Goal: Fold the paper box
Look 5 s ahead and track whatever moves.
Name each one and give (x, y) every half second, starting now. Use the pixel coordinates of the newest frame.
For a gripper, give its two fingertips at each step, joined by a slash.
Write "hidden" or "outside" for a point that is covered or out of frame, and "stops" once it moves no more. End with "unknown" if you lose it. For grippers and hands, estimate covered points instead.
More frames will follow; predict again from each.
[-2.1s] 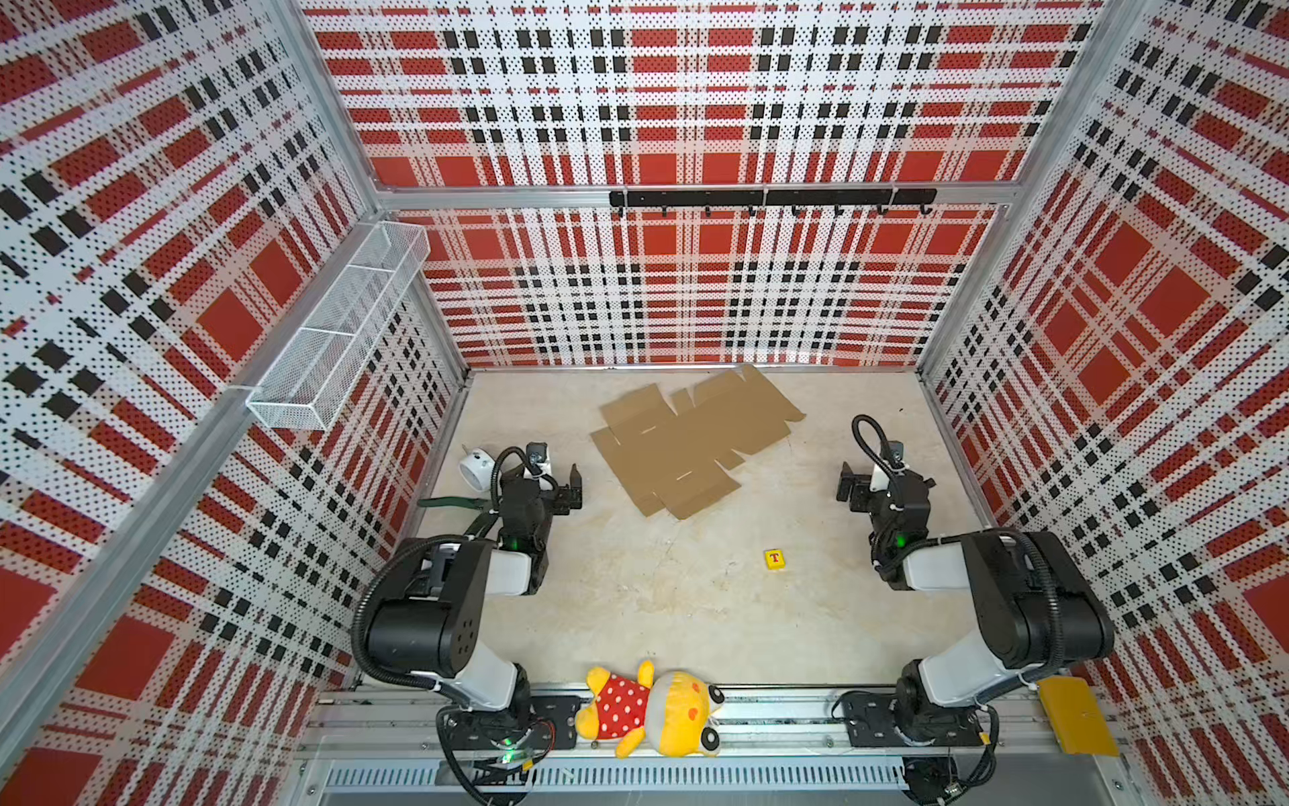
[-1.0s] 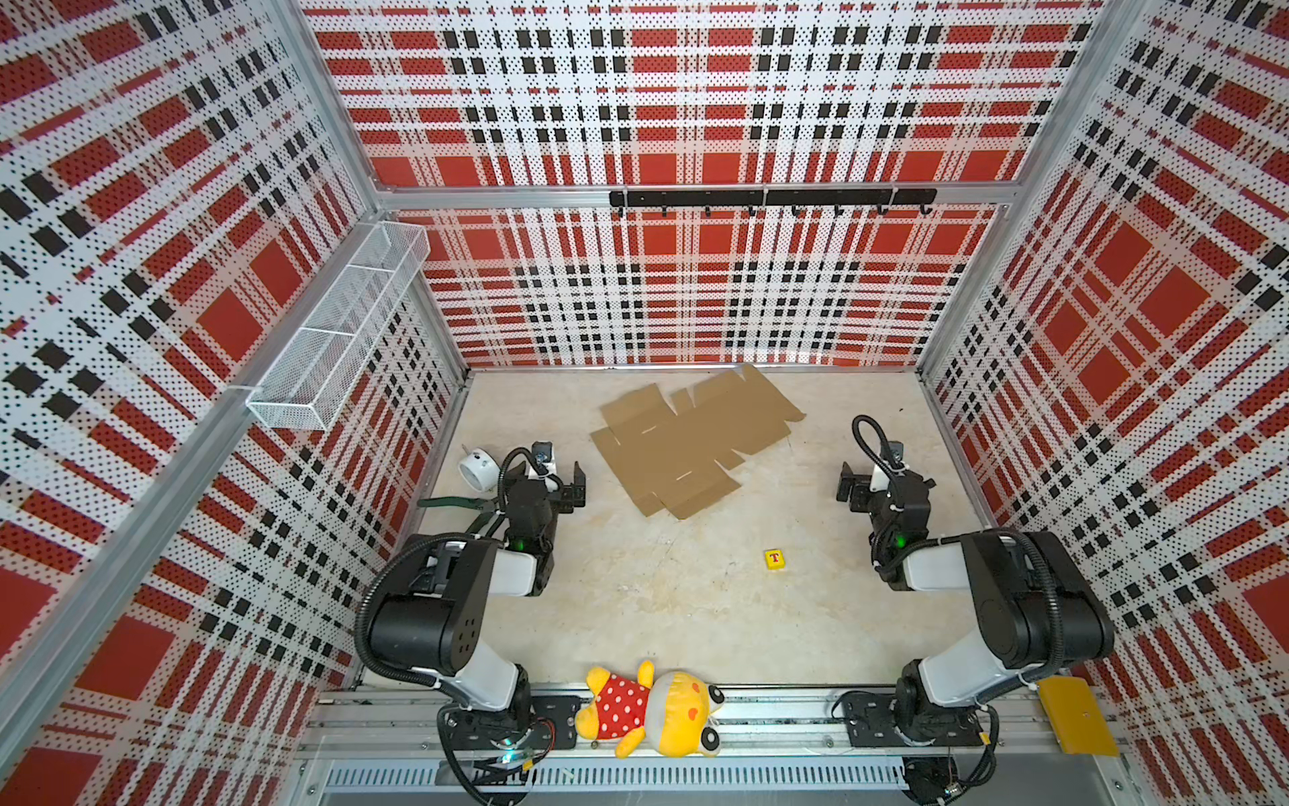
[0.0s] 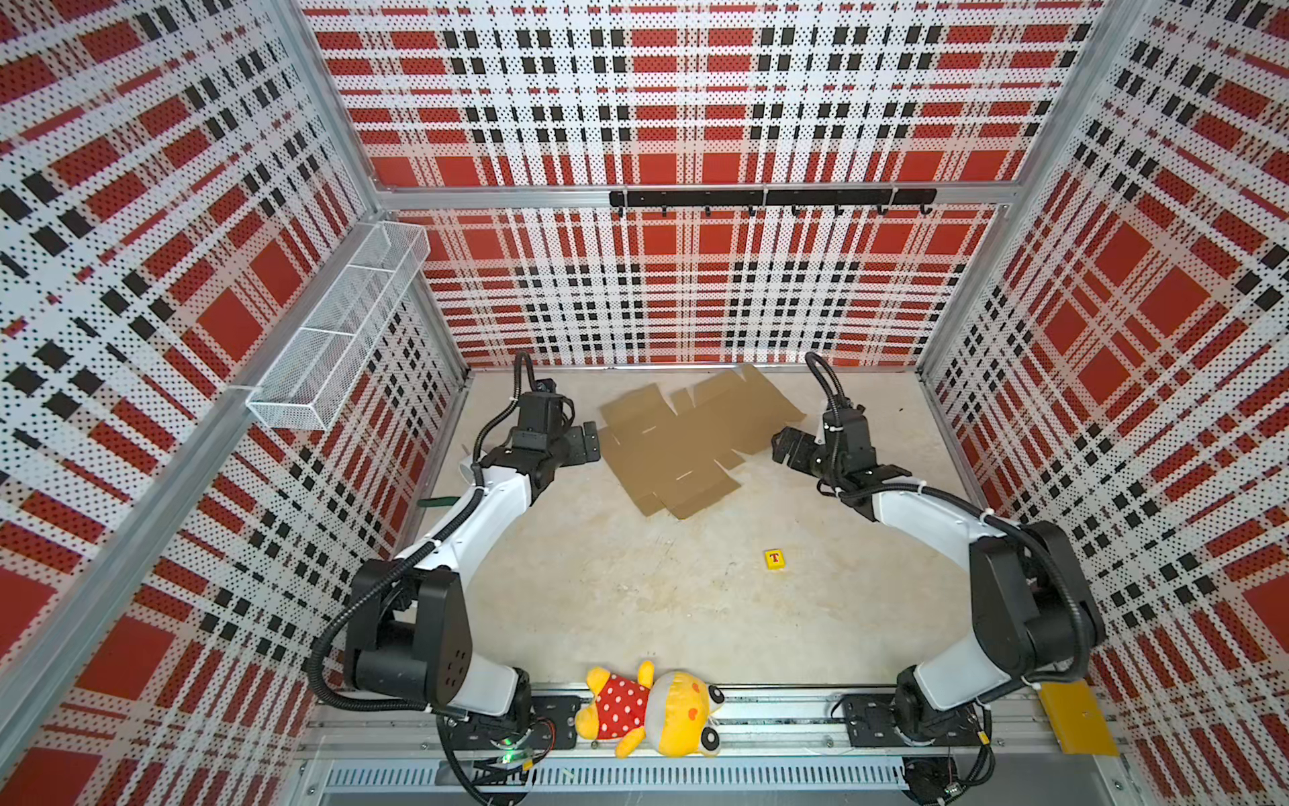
brown cardboard box blank: (693, 439) (693, 439) (693, 439) (693, 439) (693, 440) (698, 443) (706, 456) stops
robot's left gripper: (543, 442)/(591, 436) (549, 459)/(594, 446) (552, 459)/(595, 442) (556, 462)/(596, 443) (559, 467)/(597, 444) (569, 485)/(597, 456) (588, 501)/(612, 471) (613, 489)/(630, 464) (627, 482)/(641, 460) (630, 485)/(637, 473) (631, 486)/(633, 482)
robot's right gripper: (778, 436)/(816, 450) (775, 446)/(795, 463) (769, 435)/(782, 453) (771, 435)/(776, 446) (774, 438)/(775, 439) (780, 445)/(780, 445) (787, 471)/(787, 471) (791, 479)/(791, 480) (793, 479)/(793, 479) (793, 480)/(793, 480) (794, 483)/(795, 492)

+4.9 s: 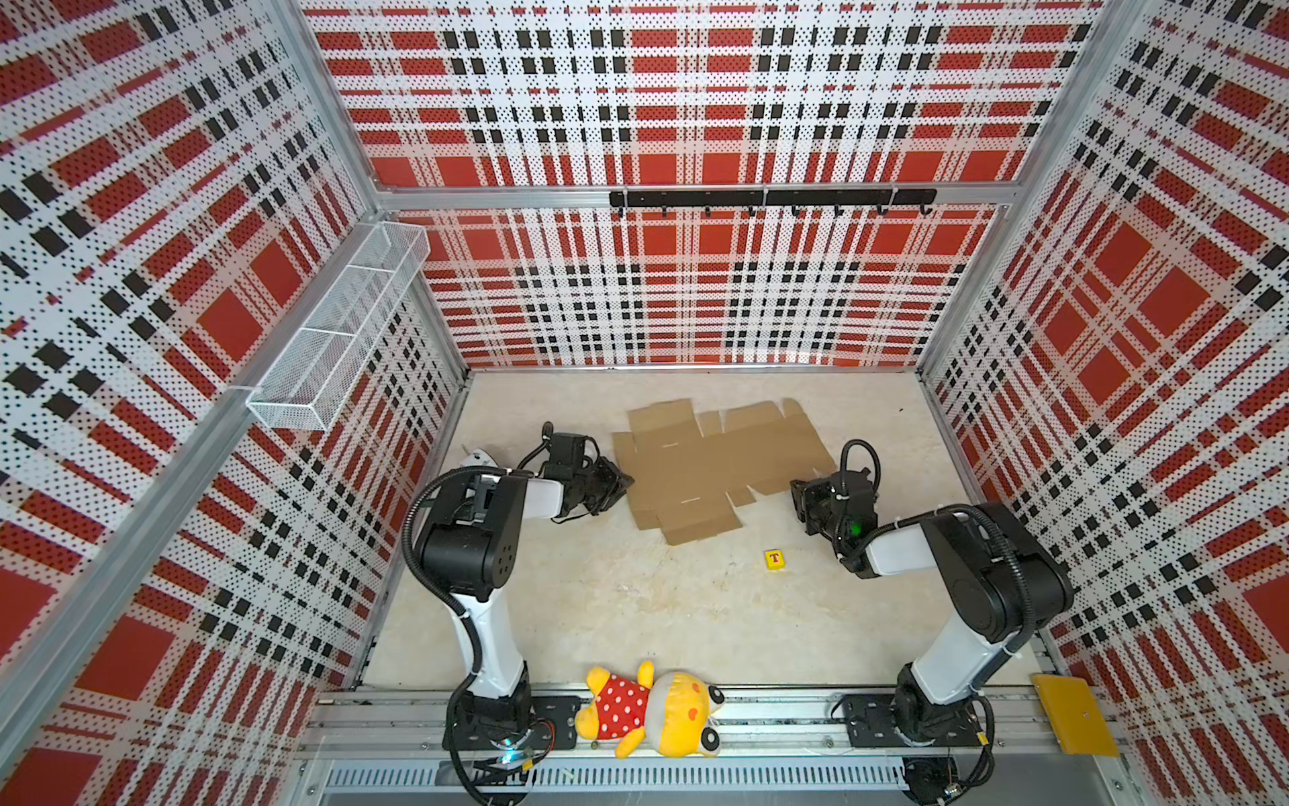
brown cardboard box blank: (713, 463) (705, 455) (697, 447) (697, 447) (698, 447) (700, 449) (703, 451) (703, 451) (701, 448) stops
robot's left gripper: (630, 486)/(634, 480) (629, 471)/(630, 471) (626, 455)/(626, 455) (625, 458)/(625, 457) (625, 458)/(626, 457) (627, 458)/(627, 458) (629, 459)/(629, 458) (627, 458)/(627, 458) (627, 458)/(627, 458) (620, 447)/(621, 447) (620, 448)/(620, 448)
robot's right gripper: (794, 481)/(794, 488) (799, 477)/(805, 495) (735, 460)/(764, 459) (650, 520)/(680, 480) (649, 506)/(679, 468) (655, 490)/(689, 454) (648, 474)/(683, 440) (638, 475)/(671, 440) (649, 476)/(682, 441) (713, 499)/(748, 465) (727, 487)/(765, 459)

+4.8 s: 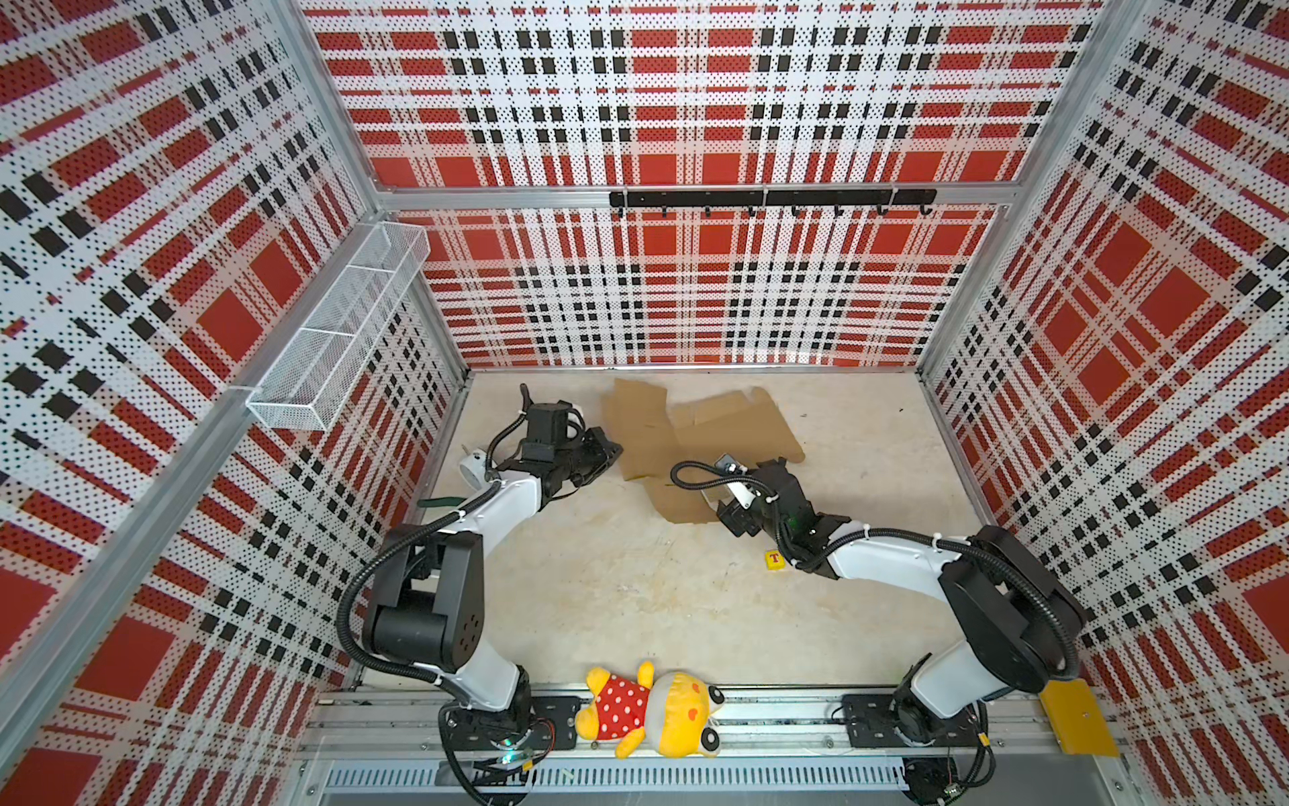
robot's left gripper: (620, 449)/(621, 449) (617, 446)/(617, 446) (618, 446)/(618, 446) (619, 447)/(619, 446) (621, 447)/(621, 447) (622, 447)/(622, 447) (624, 448)/(624, 448) (627, 449)/(627, 449) (627, 449)/(627, 449) (612, 419)/(612, 419) (620, 375)/(621, 375)
robot's right gripper: (724, 500)/(758, 467) (727, 482)/(767, 470) (706, 490)/(738, 505) (701, 490)/(726, 511) (697, 482)/(720, 505) (696, 473)/(719, 496) (693, 455)/(716, 477) (685, 448)/(708, 470) (686, 451)/(710, 472) (714, 420)/(742, 438) (728, 415)/(756, 432)

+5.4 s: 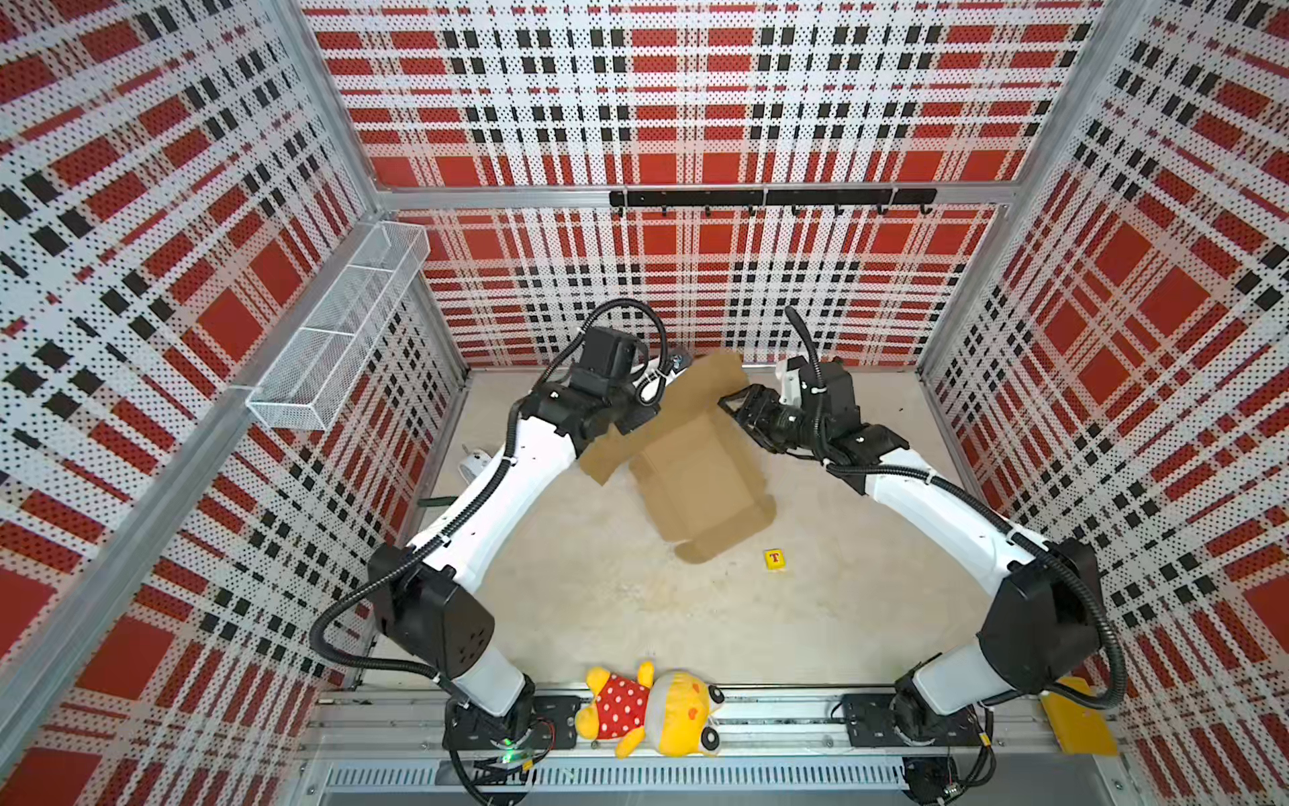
brown cardboard box blank: (685, 453) (683, 467) (685, 472) (687, 474) (690, 476) (687, 480) (683, 488) (681, 496) stops
robot's left gripper: (642, 388)/(642, 388) (652, 390)/(652, 390) (658, 393)/(658, 393) (663, 405)/(663, 405) (666, 407)/(666, 408) (623, 381)/(650, 414) (579, 384)/(613, 403) (612, 425)/(641, 438) (623, 435)/(647, 444) (628, 444)/(649, 452) (632, 446)/(652, 454)
robot's right gripper: (720, 403)/(739, 421) (705, 377)/(716, 398) (697, 374)/(706, 395) (693, 380)/(698, 393) (691, 391)/(693, 394) (695, 401)/(695, 402) (687, 411)/(688, 411) (682, 424)/(682, 425) (682, 421)/(683, 423) (681, 418)/(685, 425) (678, 424)/(683, 435)

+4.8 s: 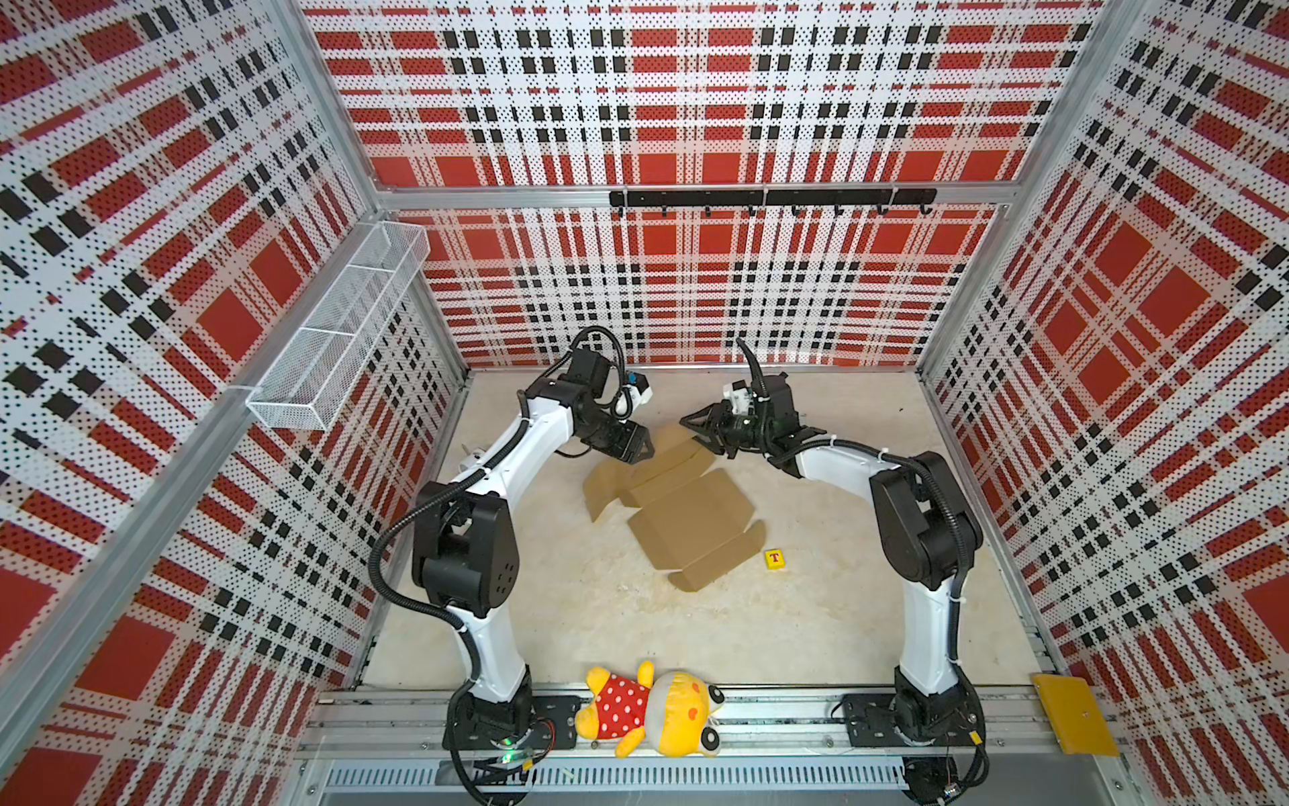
brown cardboard box blank: (683, 502) (683, 503) (683, 504) (683, 494) (682, 487) (684, 481) (696, 476) (708, 483) stops
robot's left gripper: (632, 446)/(652, 454) (632, 446)/(652, 454) (628, 442)/(650, 450) (549, 418)/(574, 432) (569, 448)/(587, 470) (599, 453)/(613, 478) (619, 446)/(632, 470) (631, 445)/(644, 469) (639, 438)/(654, 460) (651, 443)/(667, 462) (654, 441)/(669, 458)
robot's right gripper: (681, 421)/(686, 431) (669, 422)/(673, 432) (670, 428)/(670, 429) (672, 421)/(673, 421) (672, 419)/(672, 420) (673, 409)/(673, 410) (680, 406)/(680, 406) (689, 409)/(689, 409) (694, 399)/(694, 399) stops

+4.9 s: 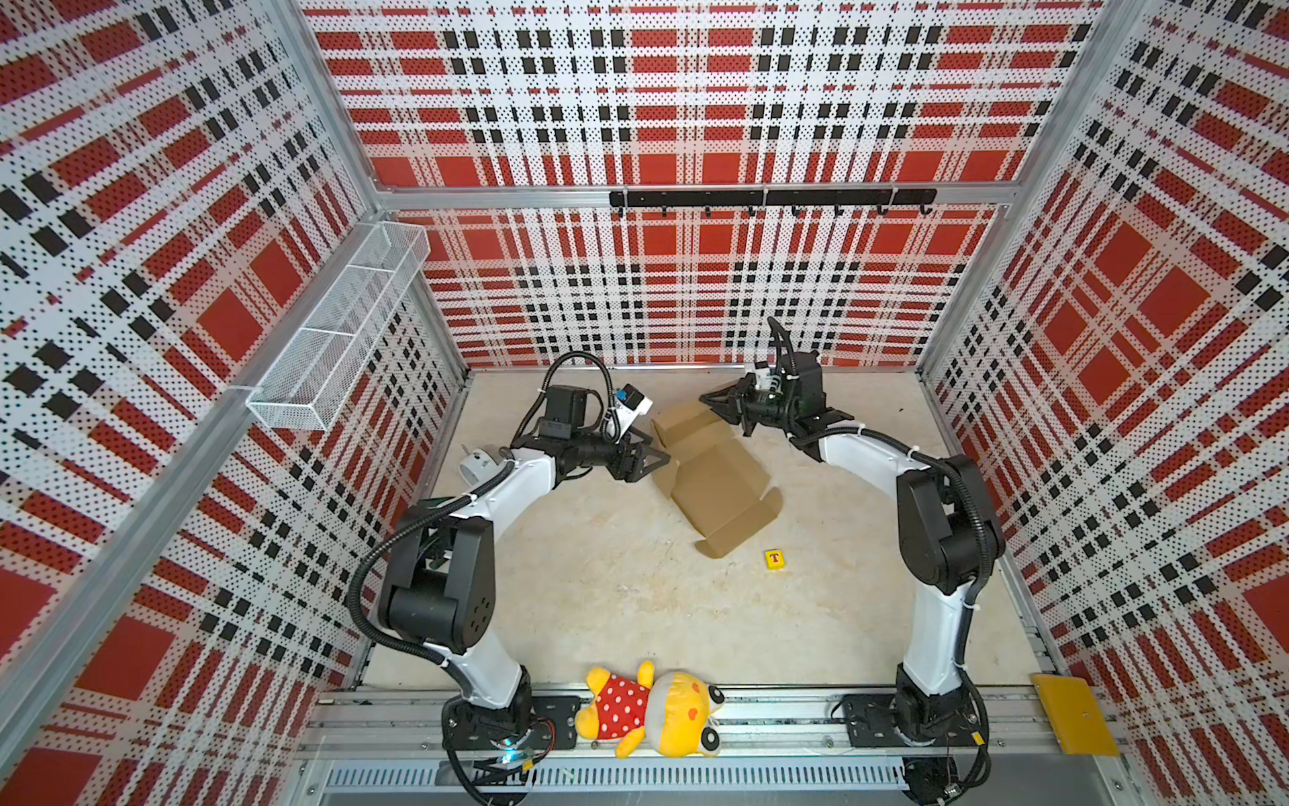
brown cardboard box blank: (715, 476) (710, 474) (713, 476) (715, 478) (714, 474) (718, 476) (726, 488) stops
robot's left gripper: (654, 441)/(669, 459) (649, 449)/(665, 464) (650, 450)/(667, 455) (631, 466)/(658, 475) (624, 448)/(643, 454) (645, 452)/(646, 453) (659, 462)/(660, 462) (663, 467)/(670, 467) (660, 470)/(679, 467) (622, 444)/(644, 460) (634, 440)/(646, 462)

